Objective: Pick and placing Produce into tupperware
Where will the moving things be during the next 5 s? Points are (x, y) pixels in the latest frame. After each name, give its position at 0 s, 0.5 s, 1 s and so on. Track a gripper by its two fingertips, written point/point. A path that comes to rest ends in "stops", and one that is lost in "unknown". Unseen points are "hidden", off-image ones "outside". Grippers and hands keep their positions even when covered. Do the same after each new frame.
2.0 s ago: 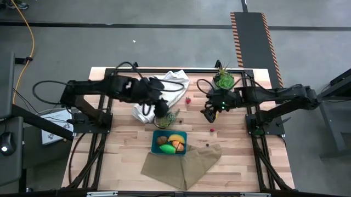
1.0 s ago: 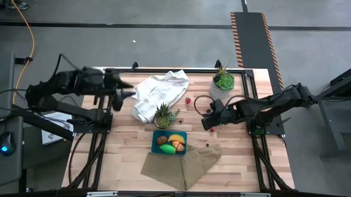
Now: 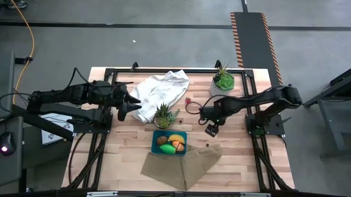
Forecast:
robot's right gripper: (212, 130)/(218, 122) (211, 128)/(214, 119) (209, 131)/(216, 124) (206, 130)/(216, 126) (206, 128)/(216, 128) (207, 130)/(216, 130) stops

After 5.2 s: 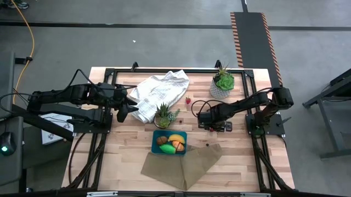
red raspberry: (212, 130) (212, 130) (211, 130) (211, 130) hidden hidden hidden hidden (184, 80) (181, 90) (176, 102)
robot's right gripper: (209, 130)/(215, 131) (210, 130)/(214, 131) (210, 130)/(213, 131) (207, 128)/(209, 128) (199, 123)/(202, 123) (189, 109)/(192, 108) (185, 95)/(187, 94) (182, 84)/(185, 83) (183, 80)/(185, 78) (182, 91)/(183, 88) (176, 110)/(176, 106)

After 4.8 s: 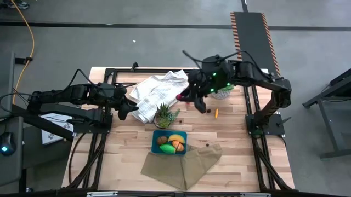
red raspberry: (179, 97) (173, 110) (167, 123) (163, 131) hidden hidden hidden hidden hidden hidden hidden
robot's left gripper: (137, 104)/(139, 108) (137, 106)/(138, 110) (133, 116)/(133, 120) stops
robot's right gripper: (180, 101)/(180, 97) (172, 118)/(172, 115) (166, 128)/(167, 125) (164, 136)/(165, 133) (168, 142)/(169, 139) (171, 144)/(172, 141) (171, 144)/(172, 142) (171, 146)/(172, 141) (169, 143)/(171, 138) (168, 134)/(170, 129) (175, 125)/(177, 120)

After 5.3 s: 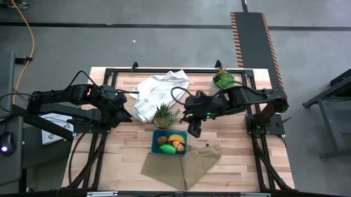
robot's left gripper: (132, 117)/(132, 121) (132, 116)/(133, 119) (132, 113)/(134, 116) (133, 112)/(134, 116) (133, 112)/(134, 116) (135, 111)/(136, 115) (135, 111)/(136, 115) (135, 109)/(136, 113) stops
robot's right gripper: (182, 120)/(184, 114) (200, 115)/(200, 108) (226, 92)/(227, 86) (231, 91)/(234, 87) (227, 104)/(230, 103) (222, 112)/(225, 112) (216, 114)/(220, 115) (209, 113)/(213, 115) (206, 109)/(210, 111) stops

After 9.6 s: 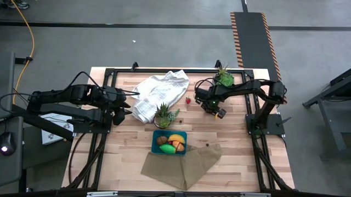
dark blackberry: (208, 111) (208, 110) (207, 108) (204, 103) hidden hidden hidden (171, 99) hidden hidden hidden
robot's right gripper: (206, 111)/(210, 113) (207, 111)/(209, 113) (207, 109)/(209, 110) (201, 102)/(203, 103) (193, 94)/(196, 95) (184, 83)/(187, 83) (174, 81)/(176, 80) (171, 104)/(171, 100) (170, 115)/(170, 112) (171, 131)/(171, 128) (169, 138)/(169, 135)

